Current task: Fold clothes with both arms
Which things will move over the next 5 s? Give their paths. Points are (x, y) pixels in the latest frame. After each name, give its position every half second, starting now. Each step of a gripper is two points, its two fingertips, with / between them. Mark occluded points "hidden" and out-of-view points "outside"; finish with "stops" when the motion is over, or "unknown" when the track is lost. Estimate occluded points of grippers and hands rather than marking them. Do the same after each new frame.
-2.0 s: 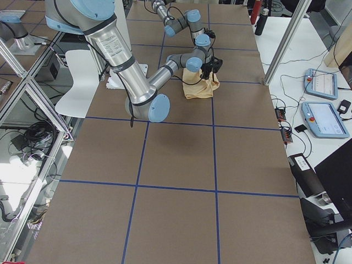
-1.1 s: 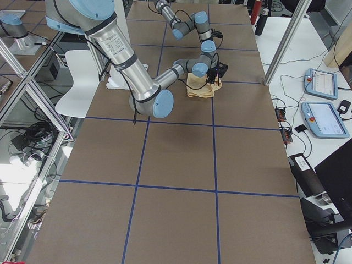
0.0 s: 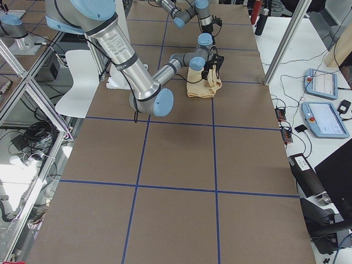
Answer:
robot's left gripper: (210, 45)/(213, 49) (209, 43)/(212, 47) (209, 43)/(212, 47) (209, 42)/(212, 46) (210, 34)/(211, 38) (212, 17)/(211, 22) outside/(212, 4) outside outside outside outside
robot's right gripper: (207, 70)/(203, 80) (203, 73)/(202, 82) (215, 77)/(216, 85) (227, 77)/(228, 85) (231, 76)/(233, 85) (231, 95)/(235, 105) (229, 128)/(236, 141) (222, 150)/(231, 166) (216, 161)/(224, 178) (212, 165)/(219, 182) (209, 164)/(215, 182)

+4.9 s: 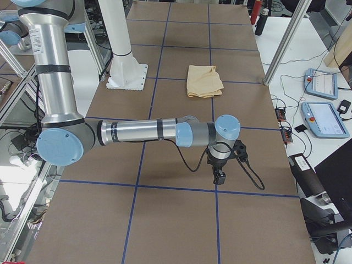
robot's right gripper: (210, 164)/(216, 182) (208, 162)/(212, 181) (198, 166)/(200, 186) (189, 171)/(190, 191) (189, 171)/(190, 191) (189, 170)/(190, 190) (189, 170)/(190, 190) (189, 170)/(190, 190) (189, 171)/(189, 191) stops

